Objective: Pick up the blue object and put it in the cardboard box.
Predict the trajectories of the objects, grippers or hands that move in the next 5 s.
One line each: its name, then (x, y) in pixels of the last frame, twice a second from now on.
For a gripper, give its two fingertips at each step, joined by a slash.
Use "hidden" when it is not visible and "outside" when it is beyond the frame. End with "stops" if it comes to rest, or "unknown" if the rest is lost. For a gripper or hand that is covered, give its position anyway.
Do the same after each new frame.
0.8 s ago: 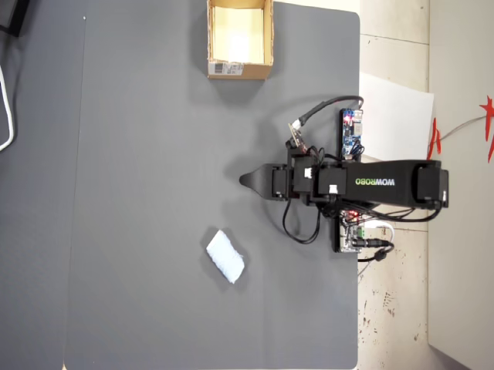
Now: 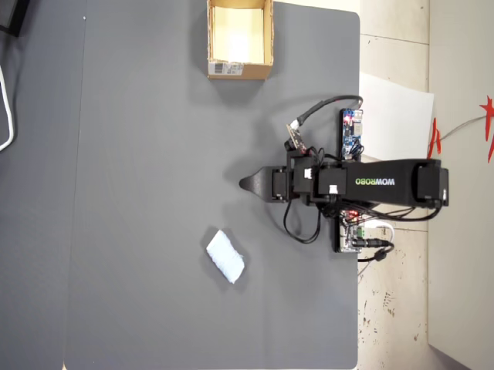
light blue sponge block: (225, 257) (225, 257) (225, 257) (225, 257) (225, 257) (225, 258) (222, 253) (216, 212) (215, 136) (237, 62) (239, 21)
black robot gripper: (239, 183)/(244, 183) (240, 197)/(245, 196) (237, 213)/(246, 209) (228, 230)/(244, 224) (220, 251)/(241, 240) (215, 261)/(236, 249) (211, 253)/(228, 245) (204, 209)/(220, 207) (206, 121)/(218, 127) (237, 38)/(241, 53) (241, 0)/(246, 21)

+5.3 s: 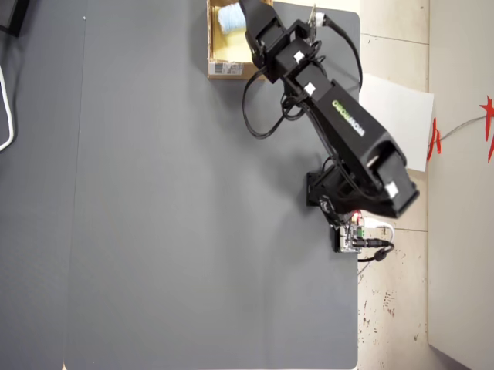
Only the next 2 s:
black robot gripper: (238, 0)/(246, 28) (220, 99)/(227, 105) (233, 169)/(239, 170) (240, 172)/(245, 173) (240, 171)/(245, 172)

